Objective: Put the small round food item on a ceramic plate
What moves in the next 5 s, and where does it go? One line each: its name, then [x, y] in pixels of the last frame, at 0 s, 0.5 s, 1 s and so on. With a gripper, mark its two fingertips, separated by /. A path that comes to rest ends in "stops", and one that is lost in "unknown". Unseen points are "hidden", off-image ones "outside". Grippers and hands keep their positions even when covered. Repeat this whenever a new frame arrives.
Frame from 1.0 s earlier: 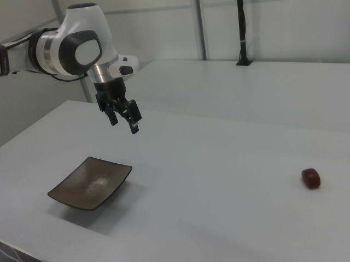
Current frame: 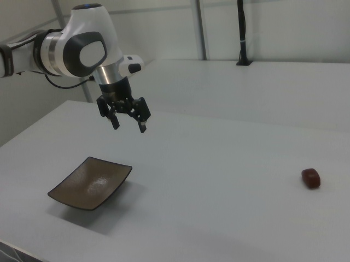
small reddish-brown food item: [311, 179] [311, 179] [311, 179] [311, 179] [311, 179] [311, 179] [311, 179] [280, 174] [227, 166] [175, 158] [121, 164]
gripper: [143, 132]/[118, 129] [181, 131]/[153, 136] [241, 137]/[213, 147] [295, 150]/[266, 158] [324, 167]/[295, 174] [332, 178]/[304, 186] [321, 176]/[305, 182] [312, 171]/[308, 173] [262, 161]/[257, 163] [182, 160]/[177, 161] [111, 158]/[107, 158]

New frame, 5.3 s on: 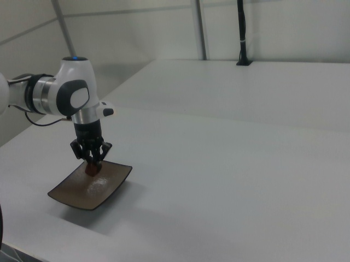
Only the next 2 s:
small reddish-brown food item: [94, 168] [95, 177] [96, 185] stops
gripper: [98, 169]/[94, 169] [106, 183]/[92, 179] [112, 169]/[90, 164] [131, 144]/[109, 142] [144, 137]/[124, 131]

